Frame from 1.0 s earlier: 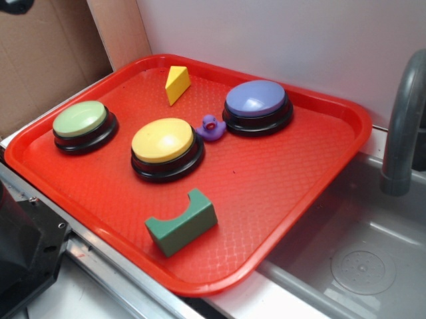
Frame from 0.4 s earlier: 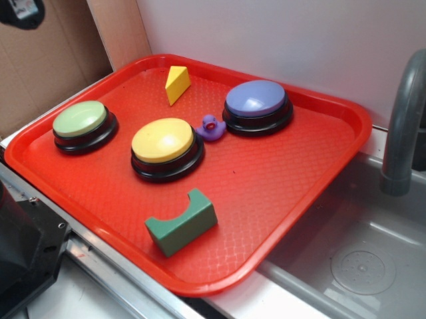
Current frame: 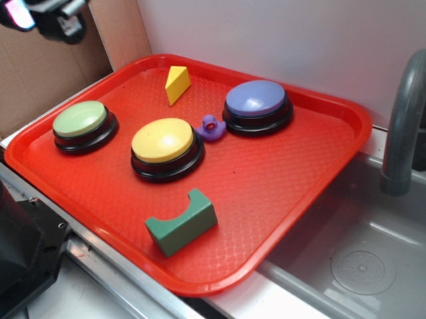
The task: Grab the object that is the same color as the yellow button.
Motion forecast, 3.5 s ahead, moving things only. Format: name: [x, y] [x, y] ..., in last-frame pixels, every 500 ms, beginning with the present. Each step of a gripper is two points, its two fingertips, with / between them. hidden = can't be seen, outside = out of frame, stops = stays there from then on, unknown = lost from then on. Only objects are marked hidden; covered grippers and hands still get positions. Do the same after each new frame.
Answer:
yellow triangular block: [177, 83] [177, 83] [177, 83] [177, 83] [179, 82] [182, 82] [164, 73] [159, 54]
robot's right gripper: [33, 31]/[71, 39] [96, 55]/[142, 58] [143, 70]/[186, 71] [155, 85]/[196, 88] [164, 92]/[203, 96] [173, 93]/[197, 95] [162, 84]/[180, 87] [162, 56]/[181, 62]

